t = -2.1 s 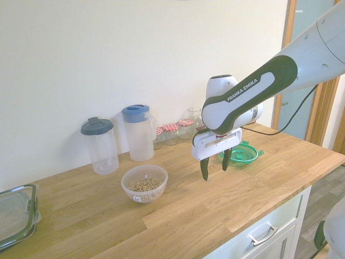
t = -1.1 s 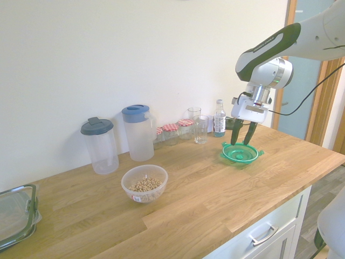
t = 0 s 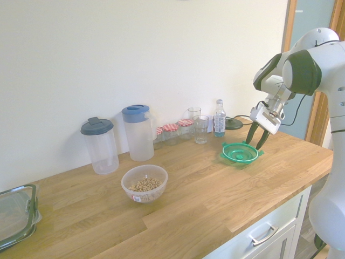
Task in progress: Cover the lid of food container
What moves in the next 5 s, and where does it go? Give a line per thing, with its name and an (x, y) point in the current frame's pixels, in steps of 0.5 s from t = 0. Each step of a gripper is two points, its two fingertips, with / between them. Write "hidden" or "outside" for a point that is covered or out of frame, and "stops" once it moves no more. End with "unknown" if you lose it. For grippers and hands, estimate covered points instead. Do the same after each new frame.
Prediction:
green round container lid: (240, 154) (240, 154) (240, 154) (239, 154) (239, 154) (241, 149) (242, 136) (240, 117) (217, 114) (198, 114) (174, 122)
robot gripper: (247, 144)/(257, 149) (239, 145)/(248, 151) (241, 146)/(249, 153) (244, 151)/(251, 153) (245, 155)/(250, 155) (248, 151)/(251, 149) (250, 134)/(253, 133) (247, 112)/(251, 109) (222, 106)/(225, 102) (199, 105)/(201, 101) (171, 115)/(172, 111)

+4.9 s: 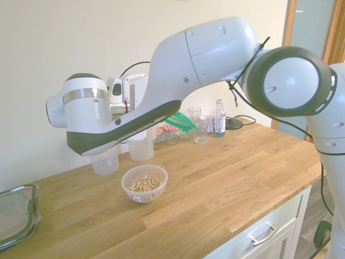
green round container lid: (176, 119) (166, 136) (158, 149) (152, 158) (148, 166) (146, 172) (145, 177) stops
robot gripper: (172, 113)/(172, 108) (164, 131)/(166, 126) (154, 145)/(156, 139) (147, 155)/(148, 150) (143, 163)/(144, 157) (141, 169)/(142, 164) (140, 177)/(141, 167) (136, 184)/(140, 167) (132, 191)/(139, 167) (127, 196)/(137, 166) (111, 182)/(130, 156)

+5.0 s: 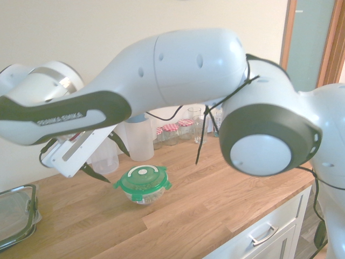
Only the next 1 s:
robot gripper: (111, 182)/(130, 156) (141, 165)/(160, 146) (172, 147)/(189, 136)

